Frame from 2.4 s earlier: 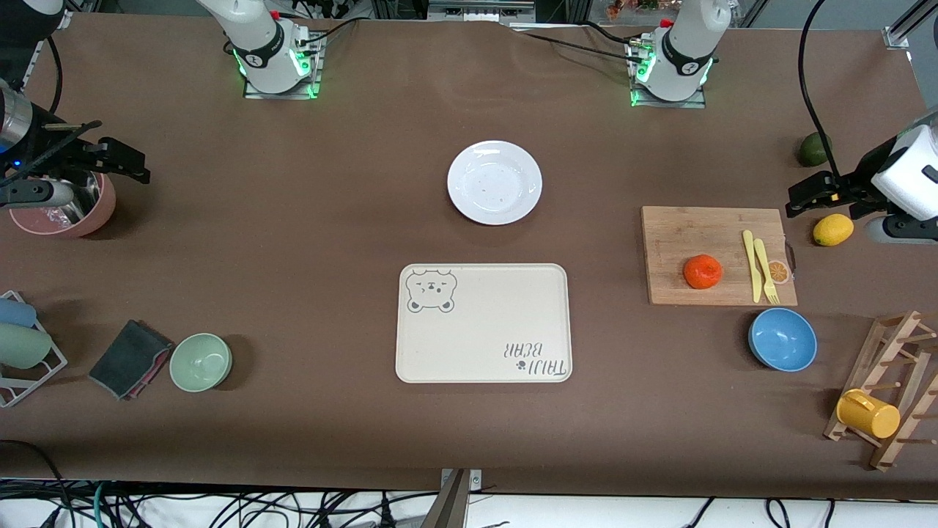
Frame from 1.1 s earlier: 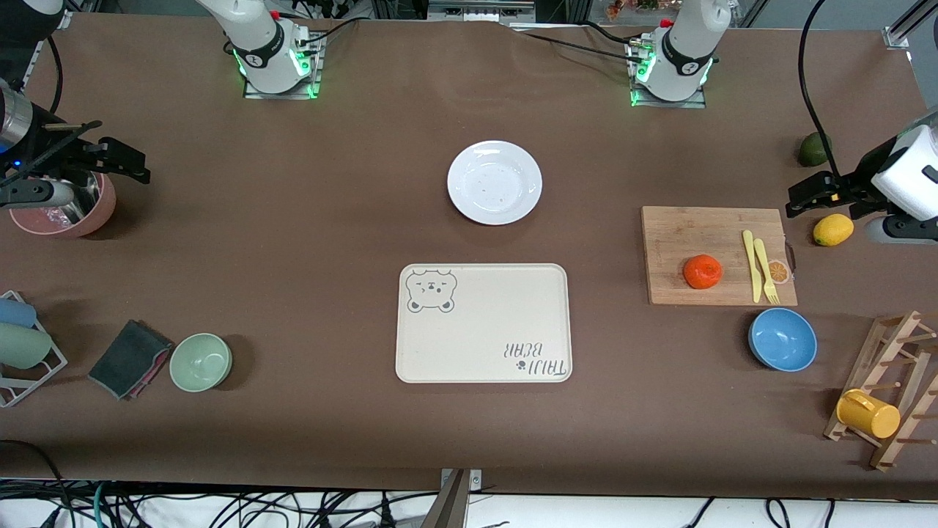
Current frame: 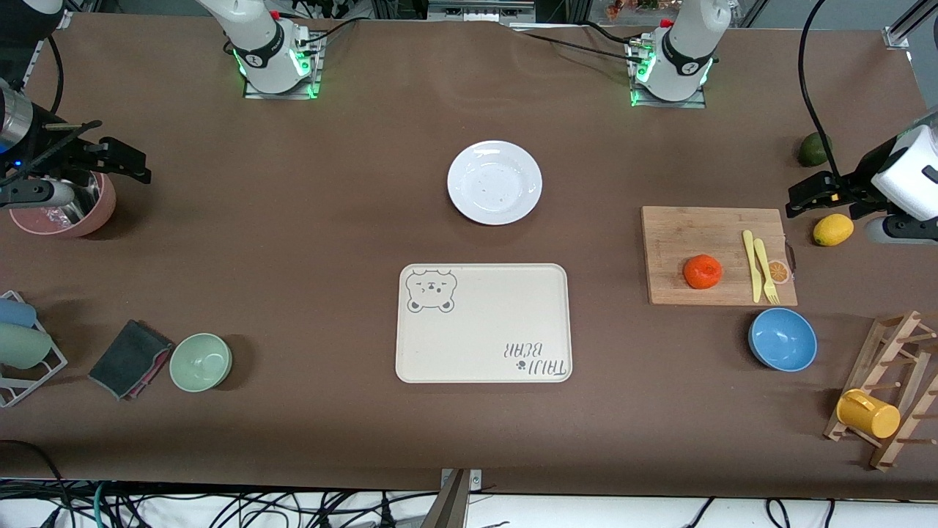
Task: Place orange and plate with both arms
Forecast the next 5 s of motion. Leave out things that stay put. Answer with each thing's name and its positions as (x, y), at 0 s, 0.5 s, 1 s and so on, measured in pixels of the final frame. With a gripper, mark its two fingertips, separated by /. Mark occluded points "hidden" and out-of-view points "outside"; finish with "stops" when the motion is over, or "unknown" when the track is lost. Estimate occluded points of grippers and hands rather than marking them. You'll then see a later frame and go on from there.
robot's left gripper: (790, 211)/(848, 213) (790, 211)/(848, 213) (790, 211)/(848, 213) (789, 211)/(847, 213) (789, 211)/(847, 213) (789, 212)/(847, 214) (779, 223)/(835, 225) (743, 263)/(792, 264) (711, 283)/(753, 282) (695, 277)/(736, 278) (685, 273)/(724, 275)

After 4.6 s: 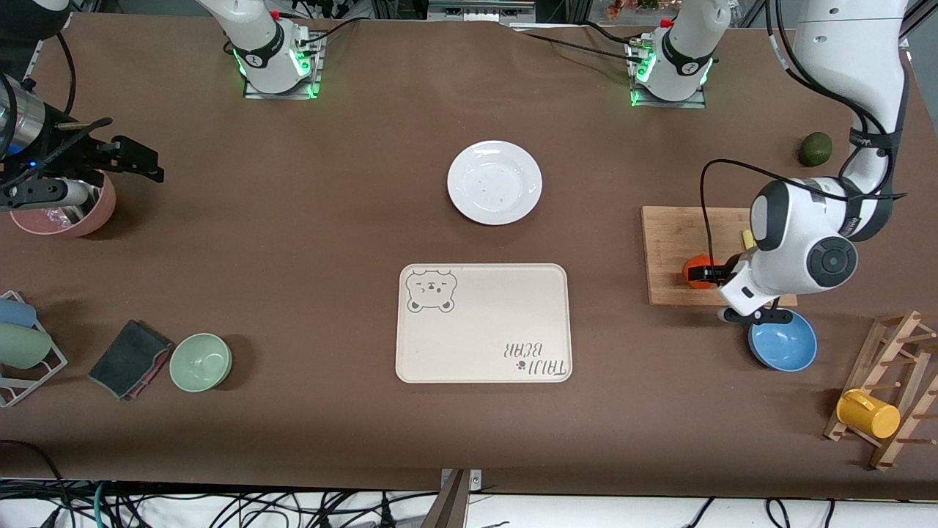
robot's left gripper: (693, 276)/(733, 278) (685, 272)/(723, 274) (682, 272)/(720, 274) (681, 272)/(712, 273) (681, 272)/(711, 273) (648, 270)/(679, 273) (568, 239)/(600, 239) (501, 199)/(533, 195) (476, 181)/(505, 178) (483, 187)/(511, 184) (480, 190)/(514, 185)

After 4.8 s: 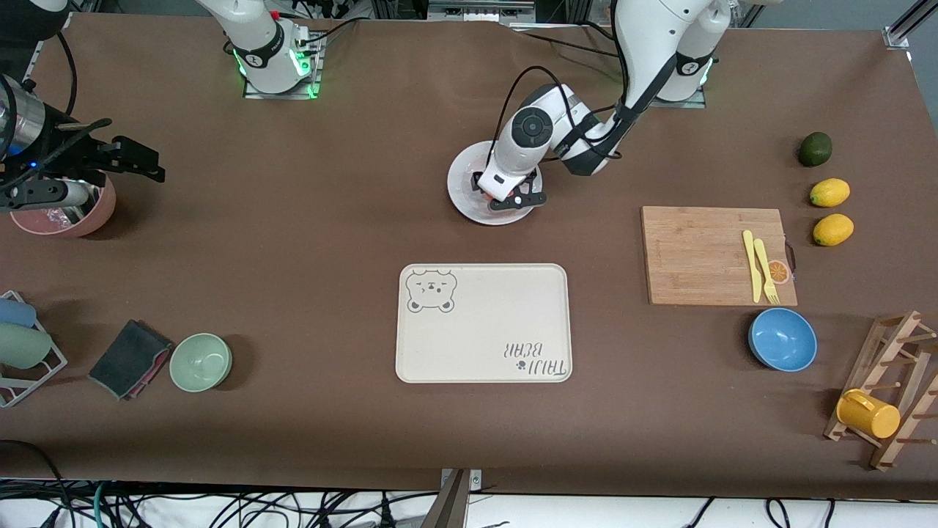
robot's left gripper: (482, 188)/(511, 184) (486, 200)/(522, 192) (546, 233)/(586, 226) (635, 266)/(678, 263) (700, 279)/(745, 277) (736, 260)/(790, 255) (767, 224)/(826, 217) (771, 209)/(830, 207) (780, 209)/(839, 209) (786, 209)/(845, 209) (790, 212)/(849, 211)
robot's right gripper: (106, 181)/(160, 177) (106, 181)/(160, 177) (107, 181)/(161, 177) (128, 179)/(182, 172) (240, 147)/(292, 146) (327, 177)/(369, 177) (390, 201)/(420, 201) (410, 206)/(430, 197) (428, 207)/(448, 195) (434, 209)/(452, 196) (443, 210)/(464, 197)

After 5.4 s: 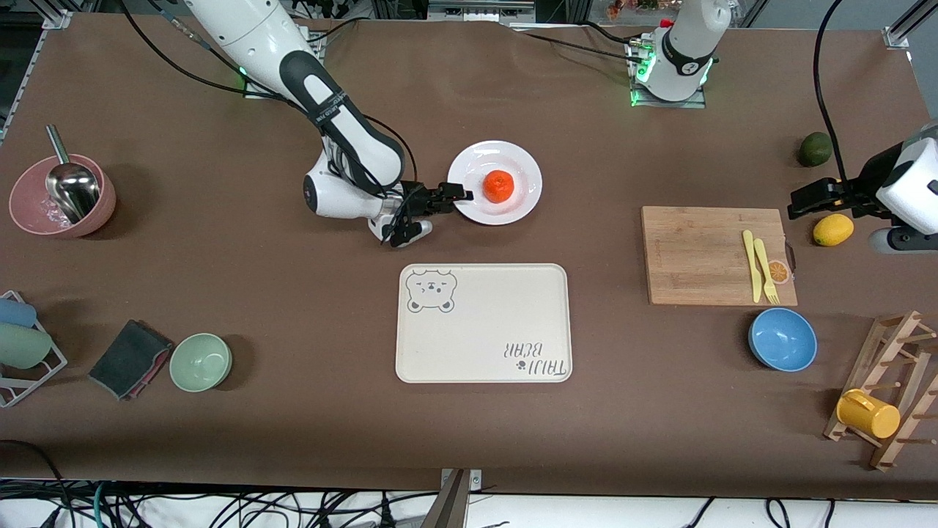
orange: (498, 186) (499, 186) (500, 187) (504, 191) (515, 209) (512, 268) (501, 316) stops
white plate: (494, 182) (494, 182) (496, 182) (498, 186) (506, 205) (503, 263) (494, 309) stops
robot's right gripper: (452, 207)/(471, 196) (457, 206)/(469, 198) (463, 202)/(465, 201) (465, 202)/(466, 200) (471, 220)/(472, 219) (472, 268)/(473, 267) (445, 322)/(446, 322) (457, 320)/(458, 320) (455, 318)/(456, 318) (447, 323)/(456, 318) (417, 332)/(441, 311)

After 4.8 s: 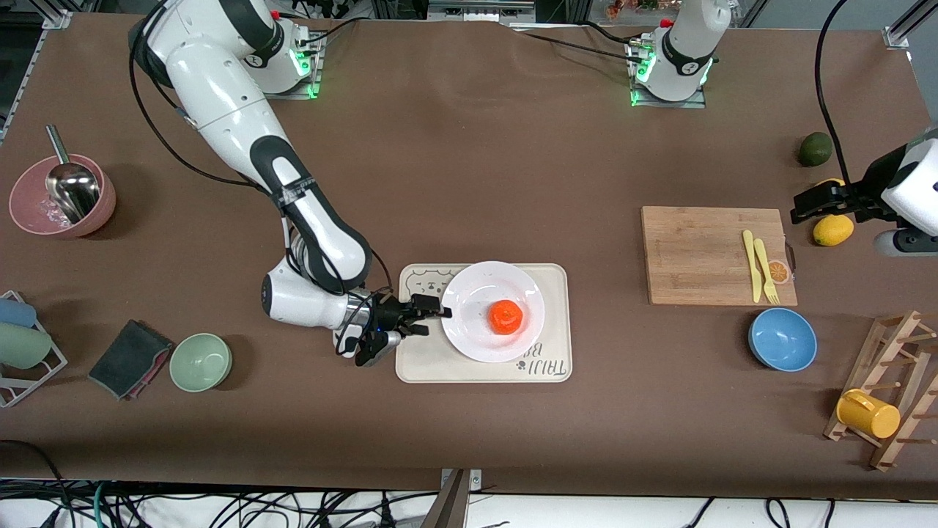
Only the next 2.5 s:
robot's right gripper: (429, 330)/(450, 314) (385, 324)/(413, 300) (292, 300)/(326, 271) (172, 257)/(219, 233) (126, 198)/(183, 191) (107, 192)/(161, 194)

